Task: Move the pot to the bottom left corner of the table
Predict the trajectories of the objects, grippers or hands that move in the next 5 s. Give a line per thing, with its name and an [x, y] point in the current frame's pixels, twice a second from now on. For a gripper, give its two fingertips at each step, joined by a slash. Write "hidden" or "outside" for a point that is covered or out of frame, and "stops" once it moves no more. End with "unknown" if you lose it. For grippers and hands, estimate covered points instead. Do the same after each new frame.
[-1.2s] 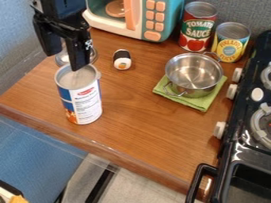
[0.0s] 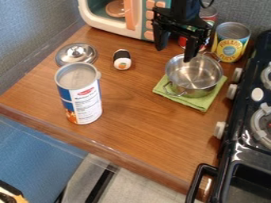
steel pot with two handles: [194, 75] [194, 75] [194, 76] [197, 78] [199, 66] [183, 38] [106, 40] [52, 37] [29, 53] [34, 77] [45, 80]
green folded cloth: [191, 86] [191, 86] [192, 86] [194, 87] [195, 89] stops
black robot gripper: [160, 49]/[188, 61] [161, 60]/[189, 72] [162, 68]/[182, 77] [166, 72]/[175, 77] [168, 58]/[173, 61] [152, 28]/[156, 30] [76, 30]/[81, 32] [22, 28]/[26, 30] [2, 44]/[5, 46] [7, 68]/[11, 70] [17, 73]/[21, 75]

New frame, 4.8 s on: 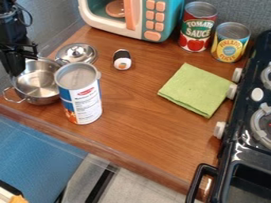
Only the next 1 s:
steel pot with two handles: [41, 81] [51, 78] [52, 79]
black robot gripper: [12, 74]/[17, 76] [23, 73]/[28, 74] [21, 65]/[32, 67]

